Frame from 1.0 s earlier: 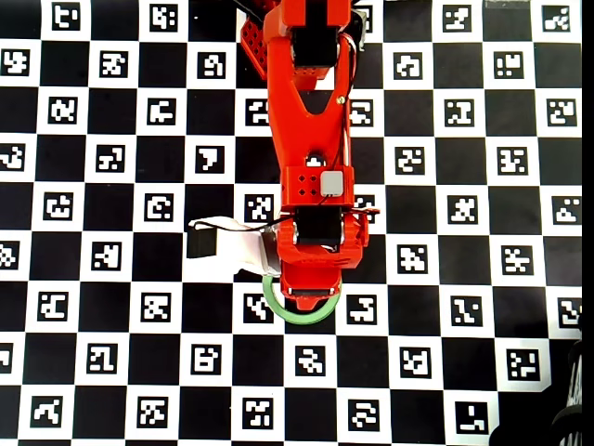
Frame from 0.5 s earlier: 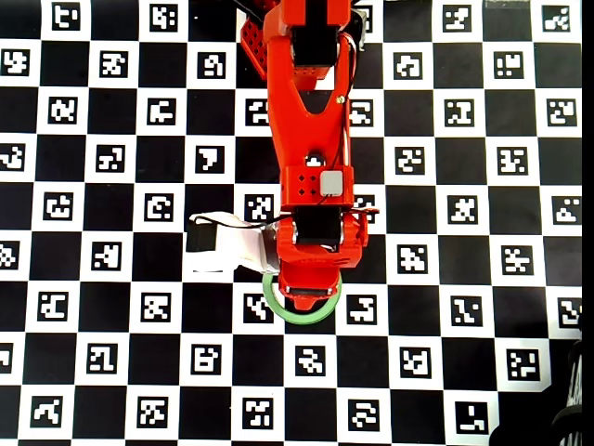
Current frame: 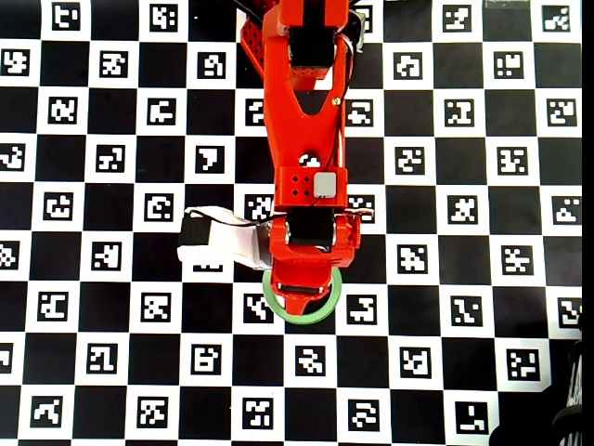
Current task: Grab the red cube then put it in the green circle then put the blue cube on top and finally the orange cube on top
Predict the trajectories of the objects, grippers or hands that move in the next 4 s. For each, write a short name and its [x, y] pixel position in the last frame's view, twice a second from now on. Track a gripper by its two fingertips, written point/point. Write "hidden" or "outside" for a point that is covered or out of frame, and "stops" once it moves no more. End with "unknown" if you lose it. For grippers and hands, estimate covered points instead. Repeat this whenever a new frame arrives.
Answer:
red robot gripper: [294, 311]/[298, 273] [303, 295]/[305, 261] [312, 279]/[311, 248] [302, 233]/[301, 210] [291, 197]/[288, 183] [294, 186]/[284, 180] [305, 176]/[293, 174] [305, 169]/[294, 167] [305, 165]/[296, 165]

